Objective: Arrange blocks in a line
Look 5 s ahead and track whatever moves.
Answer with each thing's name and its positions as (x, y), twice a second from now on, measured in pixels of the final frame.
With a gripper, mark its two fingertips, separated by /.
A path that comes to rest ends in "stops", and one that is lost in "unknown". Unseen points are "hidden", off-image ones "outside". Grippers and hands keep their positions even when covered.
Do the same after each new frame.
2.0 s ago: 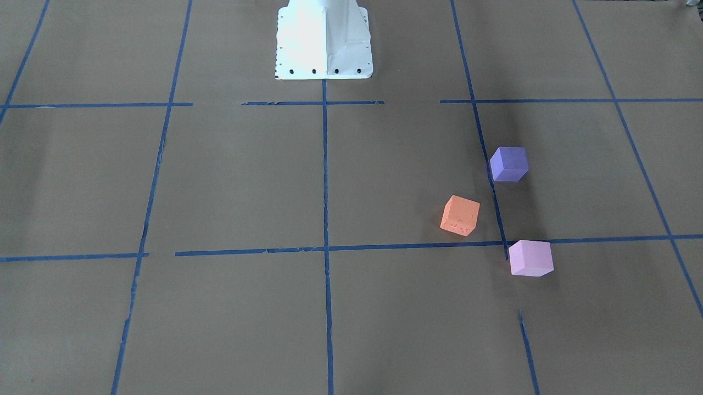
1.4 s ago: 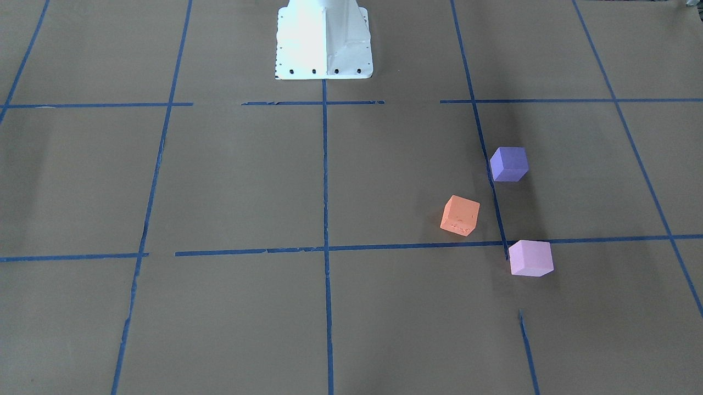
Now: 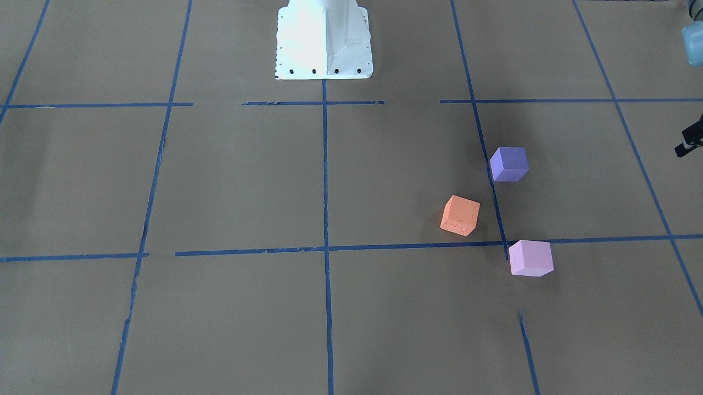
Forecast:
orange block: (460, 215) (460, 215) (460, 215) (460, 215) (460, 215) (460, 215) (460, 215) (460, 215) (460, 215) (460, 215) (480, 211)
robot's left gripper: outside/(678, 154) (668, 181)/(624, 175) (588, 200)/(546, 190) (531, 206)/(490, 196) (500, 213)/(461, 201) (491, 214)/(453, 203) (486, 215)/(448, 204) (485, 216)/(448, 205) (477, 217)/(440, 206) (474, 219)/(440, 209) (470, 219)/(447, 211)

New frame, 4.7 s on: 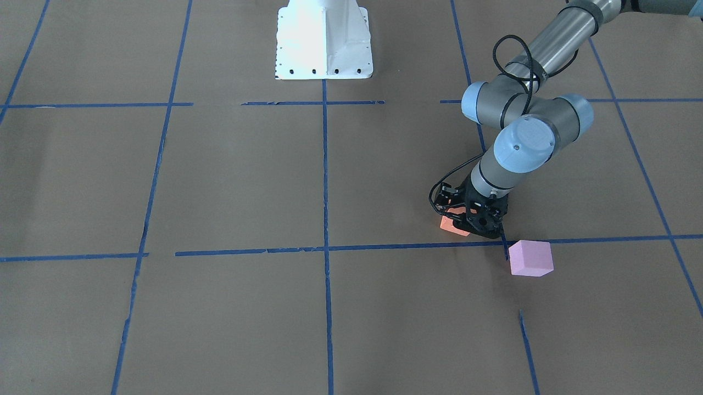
orange block: (460, 215) (491, 209) (521, 203) (538, 200) (537, 201) (533, 206) (531, 209) (528, 211) (526, 211) stops
robot's left gripper: (473, 219)/(441, 210) (478, 217)/(453, 210) (523, 202)/(496, 198) (553, 196)/(528, 192) (547, 198)/(523, 195) (542, 206)/(519, 203) (540, 209)/(516, 207) (536, 211)/(513, 209) (534, 212)/(511, 210) (531, 211)/(508, 209) (532, 211)/(505, 208)

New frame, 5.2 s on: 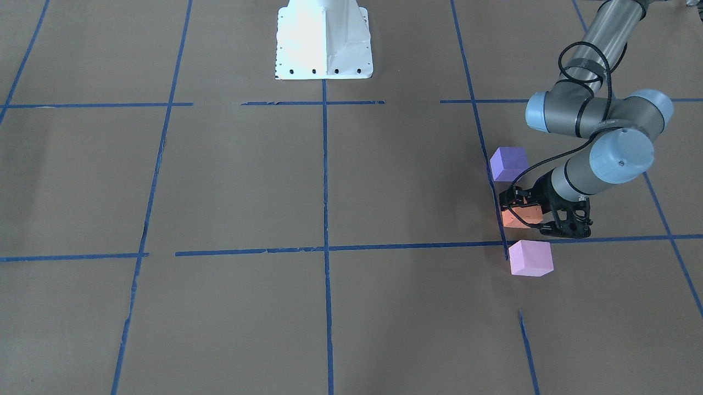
robot's left gripper: (537, 210)/(502, 207) (542, 201)/(505, 198) (580, 192)/(541, 190) (657, 183)/(614, 178) outside/(671, 162) outside/(697, 156) outside outside stops

